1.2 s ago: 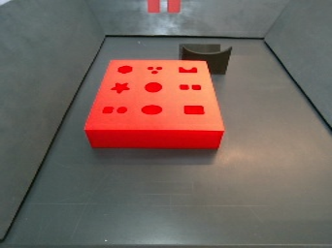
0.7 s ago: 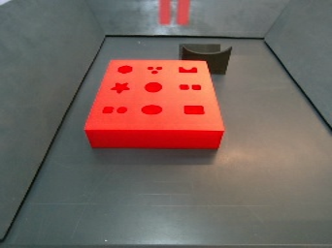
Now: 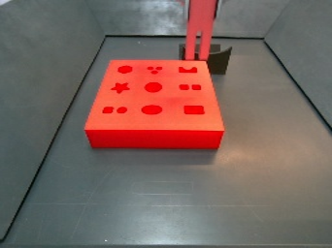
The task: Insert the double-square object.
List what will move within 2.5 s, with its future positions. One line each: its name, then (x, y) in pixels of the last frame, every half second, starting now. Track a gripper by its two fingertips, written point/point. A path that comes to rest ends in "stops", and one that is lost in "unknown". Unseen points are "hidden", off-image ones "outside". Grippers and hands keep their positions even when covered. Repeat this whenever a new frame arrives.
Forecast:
red double-square peg: (200, 27) (196, 45) (193, 57) (193, 66) (195, 76) (197, 82)
robot gripper: (187, 20)/(216, 19) (183, 41)/(211, 41) (181, 54)/(208, 55) (181, 64)/(207, 65) (184, 76)/(208, 76) (185, 83)/(209, 83)

